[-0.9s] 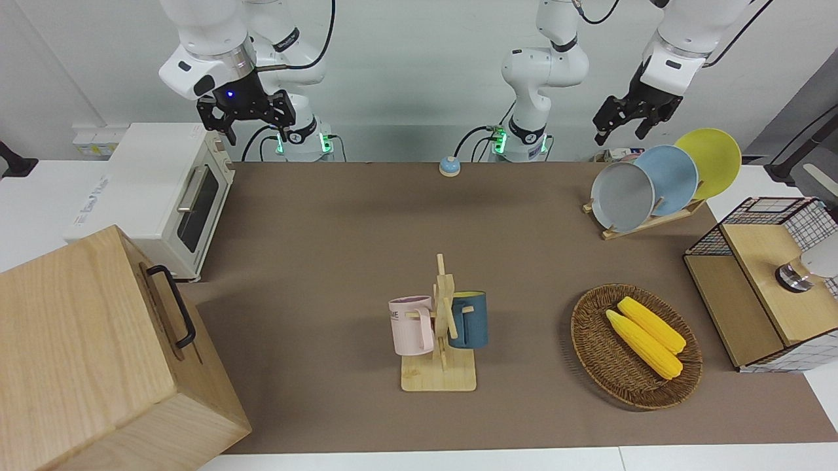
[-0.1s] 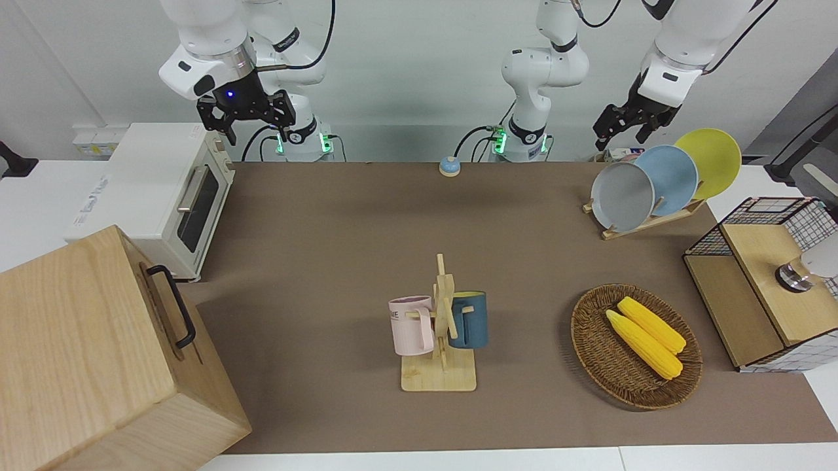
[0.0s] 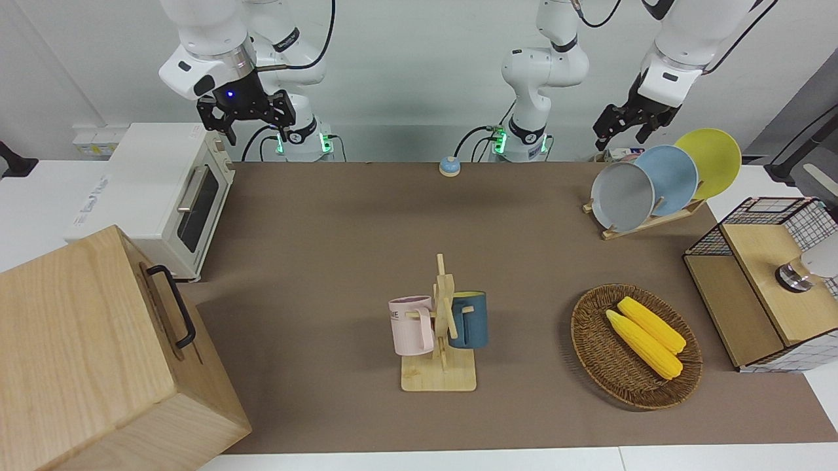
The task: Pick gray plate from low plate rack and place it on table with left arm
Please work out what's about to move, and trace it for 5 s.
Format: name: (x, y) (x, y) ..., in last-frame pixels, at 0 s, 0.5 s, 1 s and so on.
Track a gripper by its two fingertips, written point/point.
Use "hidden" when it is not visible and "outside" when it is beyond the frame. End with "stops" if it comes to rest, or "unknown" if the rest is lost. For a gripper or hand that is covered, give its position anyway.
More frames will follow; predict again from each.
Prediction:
gray plate: (622, 196) (622, 196) (622, 196) (622, 196) (622, 196) (622, 196) (623, 195) (603, 183) (575, 189) (545, 199) (536, 204)
right gripper: (600, 148)/(640, 141) (610, 159)/(650, 149) (617, 170)/(658, 158) (628, 178)/(653, 169) (627, 182)/(644, 175) (626, 185)/(635, 183) (626, 181)/(632, 181) (618, 165)/(625, 166) (593, 173)/(599, 174) (563, 185)/(568, 187) (551, 191)/(557, 192)

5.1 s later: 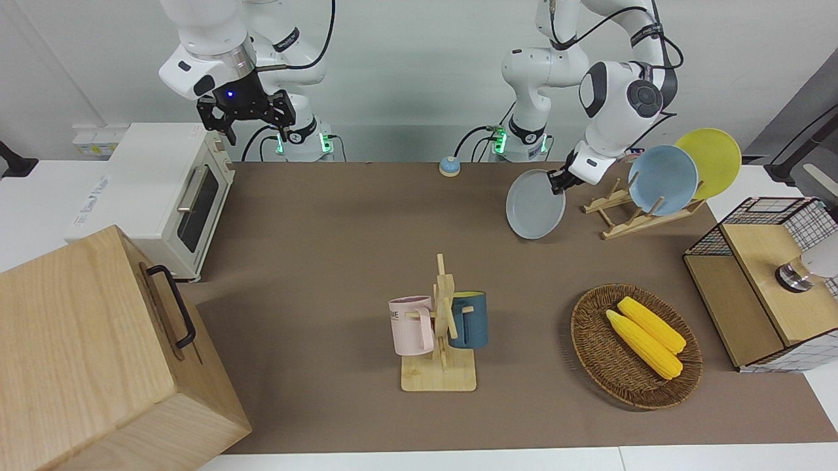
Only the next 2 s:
right gripper: (551, 191)/(557, 192) (549, 192)/(553, 196) (564, 181)/(579, 181) (584, 166)/(612, 163) (601, 153)/(640, 147)

